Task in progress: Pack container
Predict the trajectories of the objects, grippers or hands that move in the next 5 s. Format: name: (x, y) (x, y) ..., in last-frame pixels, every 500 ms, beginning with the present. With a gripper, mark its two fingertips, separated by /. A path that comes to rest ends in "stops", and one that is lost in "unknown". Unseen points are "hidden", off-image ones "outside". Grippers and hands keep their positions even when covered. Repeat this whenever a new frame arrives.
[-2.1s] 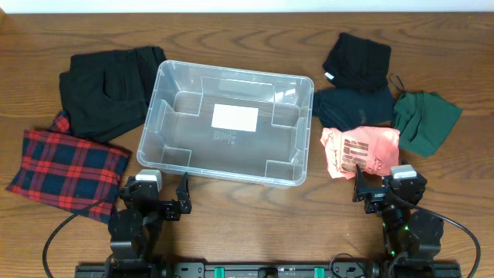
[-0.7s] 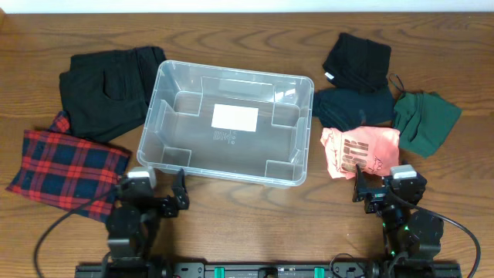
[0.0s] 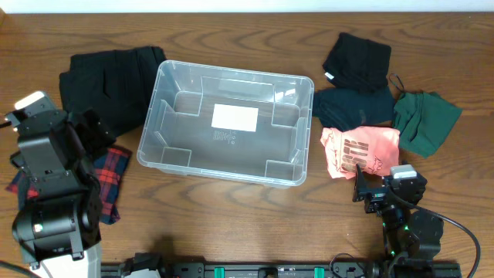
red plaid garment: (69, 171) (69, 171) (69, 171) (69, 171) (69, 171) (70, 167) (66, 158) (76, 124) (151, 66) (247, 91) (243, 119)
robot's left gripper: (37, 141)/(85, 115) (14, 201)/(31, 166) (34, 202)/(47, 168) (47, 208)/(57, 177) (52, 204)/(61, 177) (56, 187)/(59, 179) (64, 180)/(64, 179) (41, 128)/(42, 127) (157, 73)/(159, 74) (228, 97)/(229, 97) (228, 123)/(229, 123)

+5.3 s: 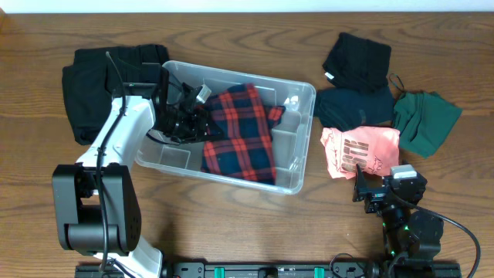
red plaid garment: (240, 134) (225, 128) (223, 128) (222, 127) (222, 127) (223, 127) stops
large black folded trousers: (113, 91) (113, 91) (113, 91) (113, 91) (113, 91) (116, 87) (115, 88) (83, 88) (131, 40) (264, 89) (276, 91)
robot's left gripper: (219, 134)/(220, 134) (200, 123)/(203, 124) (176, 111)/(208, 117) (57, 114)/(96, 97) (60, 133)/(78, 111) (75, 123)/(89, 107) (97, 116)/(98, 115) (63, 78)/(64, 77) (138, 31)/(139, 31) (251, 72)/(251, 73) (262, 82)/(262, 83)

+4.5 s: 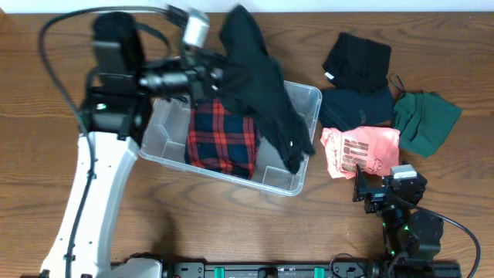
clear plastic bin: (230, 125) (230, 125) (230, 125) (230, 125) (230, 125) (230, 125) (230, 125) (228, 126) (225, 128) (224, 128) (228, 112)
red plaid garment: (226, 129) (226, 129) (226, 129) (226, 129) (226, 129) (226, 129) (226, 129) (224, 130) (221, 131) (220, 131) (225, 116)
large black folded trousers: (264, 89) (276, 91) (274, 107) (254, 130) (241, 133) (236, 134) (235, 134) (232, 135) (228, 137) (227, 137) (234, 123)
robot's left gripper: (251, 72)/(251, 73) (262, 82)/(262, 83) (273, 88)/(274, 89) (244, 124)/(245, 125) (164, 118)/(201, 124) (172, 96)/(210, 102) (187, 139)/(213, 146) (177, 143)/(204, 150) (190, 120)/(222, 126) (210, 143)/(238, 149) (215, 118)/(241, 112)

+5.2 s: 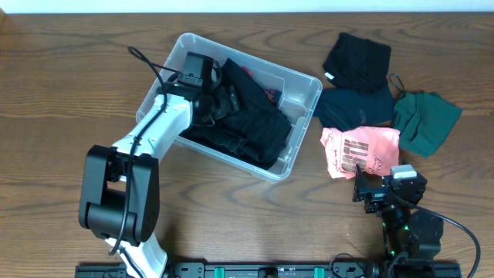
clear plastic bin: (229, 107) (228, 104) (227, 107) (227, 107) (227, 107) (225, 101) (223, 96) (222, 95) stops
red plaid garment: (226, 110) (224, 108) (224, 111) (224, 111) (224, 111) (222, 105) (220, 99) stops
large black folded trousers: (237, 118) (233, 115) (228, 115) (228, 115) (228, 115) (226, 108) (225, 101) (224, 100) stops
robot's left gripper: (214, 117)/(239, 106) (214, 114)/(237, 102) (153, 86)/(192, 90) (116, 93)/(153, 97) (134, 100)/(152, 103) (145, 103)/(147, 103) (145, 104)/(146, 104) (144, 108)/(145, 108) (127, 114)/(158, 114) (83, 76)/(129, 72) (52, 93)/(103, 81)

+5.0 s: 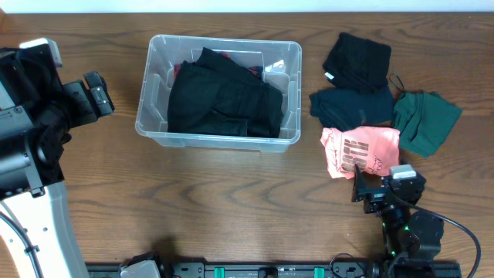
green folded garment: (425, 121) (425, 121) (425, 121) (425, 121) (425, 121) (425, 121) (423, 122) (428, 103) (362, 64) (247, 50) (201, 76)
robot's right gripper: (356, 165)/(398, 160) (352, 156)/(389, 145) (360, 91)/(398, 89) (394, 64)/(426, 77) (441, 102)/(462, 128) (432, 119)/(452, 141) (426, 120)/(433, 132) (424, 123)/(424, 124) (399, 32)/(400, 32) (230, 57)/(231, 56) (211, 78)/(212, 78)

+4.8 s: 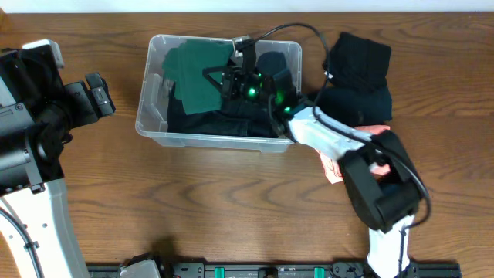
small black garment with white tag: (358, 63) (358, 63) (358, 63) (358, 63) (358, 63) (358, 63) (354, 61) (361, 50) (344, 21) (287, 27) (228, 37)
navy folded garment: (350, 107) (350, 107) (350, 107) (350, 107) (350, 107) (350, 107) (342, 109) (350, 100) (349, 67) (318, 76) (262, 97)
robot's right gripper: (207, 71)/(207, 71) (203, 83)/(224, 84) (291, 38)/(321, 42) (381, 90)/(407, 108) (392, 67)/(417, 81) (383, 61)/(394, 81) (362, 65)/(368, 82) (375, 58)/(375, 58) (360, 17)/(360, 17) (304, 29)/(304, 29) (255, 41)/(255, 41)

